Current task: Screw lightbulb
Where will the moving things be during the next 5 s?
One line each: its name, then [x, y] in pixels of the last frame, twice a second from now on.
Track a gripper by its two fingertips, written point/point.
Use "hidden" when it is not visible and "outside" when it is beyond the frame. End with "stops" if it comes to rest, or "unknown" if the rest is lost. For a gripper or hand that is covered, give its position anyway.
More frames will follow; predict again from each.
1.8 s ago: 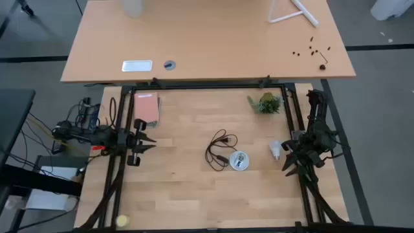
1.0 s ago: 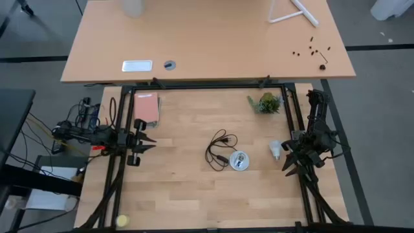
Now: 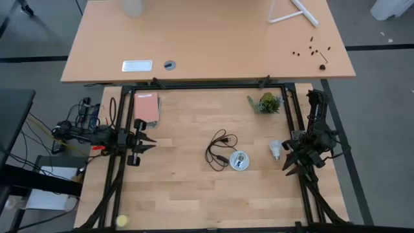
white lightbulb: [275, 150] [275, 150] [275, 150] [275, 150] [275, 150] [275, 150] [274, 150] [272, 150] [270, 150] [266, 151] [261, 152]
robot's left gripper: [156, 143]/[155, 146] [155, 141]/[154, 145] [152, 139]/[151, 141] [158, 131]/[157, 134] [179, 134]/[179, 138] [187, 132]/[187, 141] [186, 131]/[187, 139] [186, 139]/[186, 147] [185, 142]/[185, 150] [182, 138]/[183, 147] [181, 138]/[182, 147]
robot's right gripper: [286, 175]/[283, 170] [291, 170]/[287, 165] [287, 149]/[285, 143] [269, 146]/[268, 141] [261, 148]/[262, 143] [276, 162]/[280, 155] [273, 158]/[284, 148] [267, 157]/[279, 151] [265, 157]/[278, 153] [257, 156]/[269, 150] [255, 157]/[262, 152]

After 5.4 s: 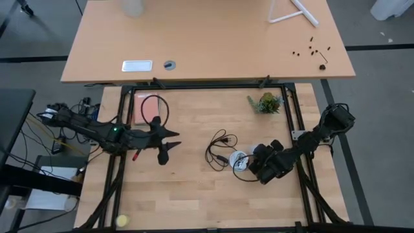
white lightbulb: [257, 153] [247, 151] [246, 151] [244, 149] [242, 147] [241, 145] [239, 144] [238, 150] [238, 154] [236, 154] [234, 153]
robot's left gripper: [180, 134]/[182, 141] [186, 141]/[188, 148] [177, 145]/[178, 152] [179, 140]/[180, 148] [187, 138]/[188, 148] [188, 140]/[190, 150] [190, 139]/[193, 151] [199, 142]/[202, 154] [213, 143]/[216, 156] [225, 143]/[229, 156] [229, 145]/[232, 158]
robot's right gripper: [254, 156]/[259, 151] [246, 155]/[251, 149] [245, 155]/[250, 148] [243, 153]/[247, 147] [240, 149]/[244, 142] [239, 148]/[243, 141] [237, 148]/[241, 140] [234, 152]/[238, 144] [235, 158]/[239, 149] [230, 156]/[235, 149] [228, 156]/[232, 148]

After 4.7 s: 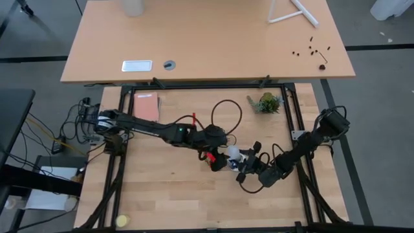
robot's left gripper: [227, 144]/[231, 157] [230, 146]/[232, 159] [237, 147]/[237, 162] [239, 150]/[239, 163] [239, 153]/[238, 167] [239, 150]/[239, 164] [241, 148]/[240, 162] [237, 153]/[236, 167] [233, 155]/[232, 168] [228, 162]/[227, 175] [227, 173]/[224, 185]
robot's right gripper: [229, 156]/[234, 149] [226, 157]/[230, 149] [235, 158]/[240, 151] [234, 160]/[237, 153] [232, 164]/[236, 154] [231, 167]/[236, 154] [232, 163]/[237, 150] [231, 162]/[235, 150] [231, 161]/[235, 150] [233, 157]/[238, 145] [235, 157]/[240, 145]

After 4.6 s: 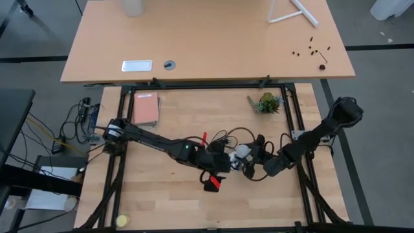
robot's left gripper: [228, 165]/[226, 178] [228, 176]/[225, 188] [216, 168]/[217, 179] [212, 163]/[214, 174] [216, 154]/[218, 166] [216, 158]/[218, 171] [214, 160]/[216, 172] [216, 158]/[218, 170] [216, 158]/[218, 170] [217, 157]/[220, 169] [219, 156]/[222, 168]

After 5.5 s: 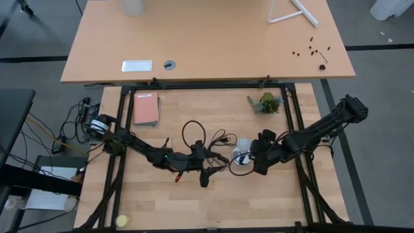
robot's left gripper: [221, 155]/[224, 167] [220, 148]/[224, 159] [225, 153]/[228, 164] [235, 147]/[237, 158] [238, 147]/[240, 158] [238, 149]/[241, 160] [239, 150]/[241, 161] [241, 149]/[243, 160] [243, 148]/[245, 158] [243, 147]/[245, 155] [242, 147]/[244, 154]
robot's right gripper: [251, 159]/[255, 146] [255, 158]/[253, 143] [255, 152]/[252, 137] [255, 150]/[251, 135] [253, 149]/[250, 133] [249, 151]/[244, 135] [247, 152]/[240, 136] [248, 152]/[240, 136] [247, 152]/[240, 137] [246, 155]/[238, 140] [245, 153]/[240, 143]

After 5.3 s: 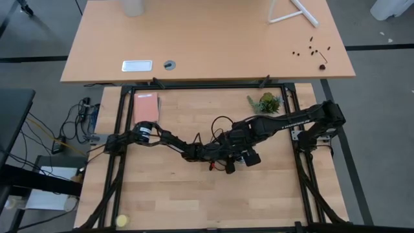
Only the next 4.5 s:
robot's right gripper: [242, 154]/[238, 143] [246, 154]/[242, 139] [252, 155]/[247, 140] [248, 154]/[245, 142] [246, 152]/[243, 141] [249, 153]/[245, 142] [246, 155]/[241, 144] [244, 157]/[242, 145] [241, 155]/[245, 145] [240, 154]/[247, 145]

